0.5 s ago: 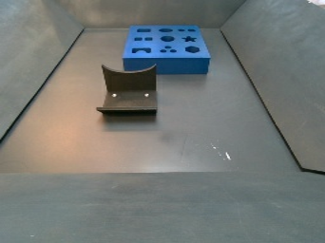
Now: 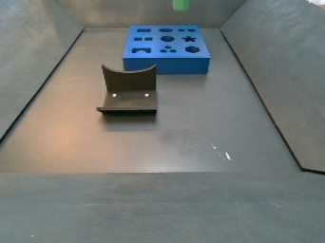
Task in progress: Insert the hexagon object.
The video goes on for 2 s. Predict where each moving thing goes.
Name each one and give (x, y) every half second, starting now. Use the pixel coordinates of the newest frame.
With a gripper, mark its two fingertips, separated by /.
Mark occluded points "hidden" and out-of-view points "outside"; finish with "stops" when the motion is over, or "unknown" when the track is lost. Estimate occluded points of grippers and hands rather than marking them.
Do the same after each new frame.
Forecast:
green hexagonal peg: (181, 3) (190, 19) (193, 30) (195, 30) (192, 36)
robot gripper: outside (184, 20)/(203, 22) (184, 24)/(203, 27) (186, 25)/(205, 27) (183, 32)/(201, 36)

